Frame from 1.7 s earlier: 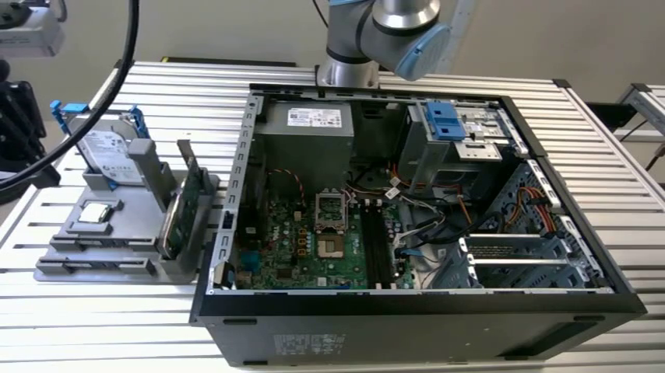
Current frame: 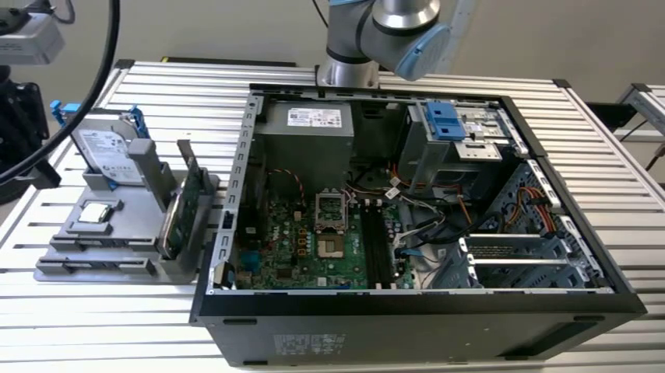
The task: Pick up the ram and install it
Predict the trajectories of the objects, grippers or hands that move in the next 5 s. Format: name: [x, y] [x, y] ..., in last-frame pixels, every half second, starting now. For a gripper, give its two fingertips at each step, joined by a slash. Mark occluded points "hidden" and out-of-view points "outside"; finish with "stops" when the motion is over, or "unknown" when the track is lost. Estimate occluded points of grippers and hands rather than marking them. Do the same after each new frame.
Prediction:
gripper: [49, 187]/[49, 187] [49, 187]/[49, 187] [49, 187]/[49, 187] [49, 187]/[49, 187] [49, 187]/[49, 187] [49, 187]/[49, 187] [49, 188]/[49, 188] [49, 188]/[49, 188] [49, 188]/[49, 188] [24, 208]/[58, 157] [20, 211]/[60, 152]

